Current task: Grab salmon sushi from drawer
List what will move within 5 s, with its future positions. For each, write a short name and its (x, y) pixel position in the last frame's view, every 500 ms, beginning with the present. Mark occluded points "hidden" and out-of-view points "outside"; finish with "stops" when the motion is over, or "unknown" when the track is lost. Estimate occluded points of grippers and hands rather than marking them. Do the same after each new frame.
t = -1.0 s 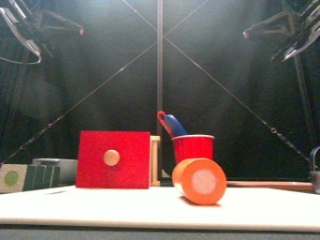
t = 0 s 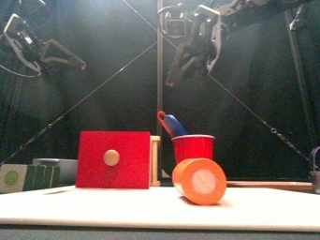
robot's left gripper: (68, 60) (69, 61) (70, 69) (69, 74) (68, 77) (68, 78) (68, 78) (67, 79) stops
robot's right gripper: (175, 72) (137, 102) (131, 115) (129, 118) (126, 127) (126, 134) (127, 143) (128, 151) (127, 154) stops

